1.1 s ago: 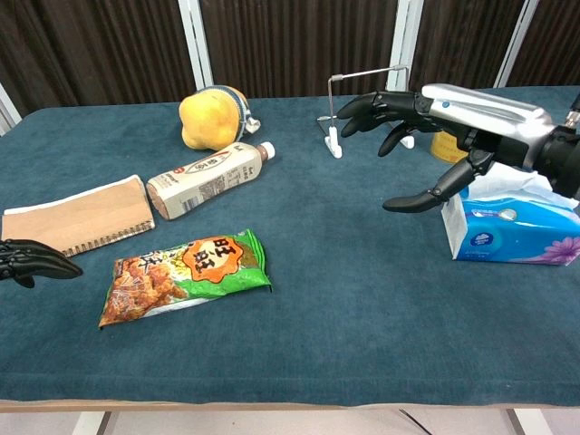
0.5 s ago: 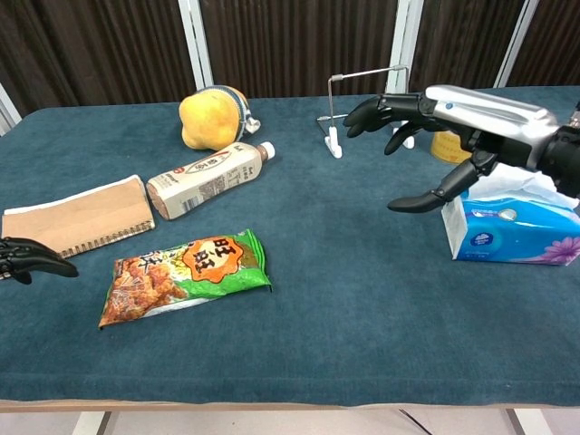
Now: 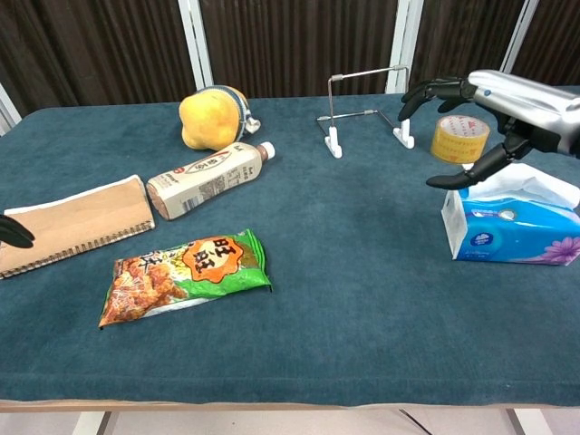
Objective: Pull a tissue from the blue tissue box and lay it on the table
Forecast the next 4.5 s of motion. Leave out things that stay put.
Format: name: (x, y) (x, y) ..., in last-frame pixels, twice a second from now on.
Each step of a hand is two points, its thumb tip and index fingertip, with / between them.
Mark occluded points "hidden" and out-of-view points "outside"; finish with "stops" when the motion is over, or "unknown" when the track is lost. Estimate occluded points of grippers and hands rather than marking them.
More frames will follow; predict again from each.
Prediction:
white tissue: (520, 183) (520, 183) (520, 183) (521, 185) (526, 186) (531, 176) (549, 132) (569, 134) hidden hidden
right robot hand: (427, 182)/(400, 120) (483, 193)/(465, 139) (508, 203)/(492, 150) (516, 191)/(501, 167) (531, 167)/(520, 170) (546, 135)/(530, 147) outside outside outside outside

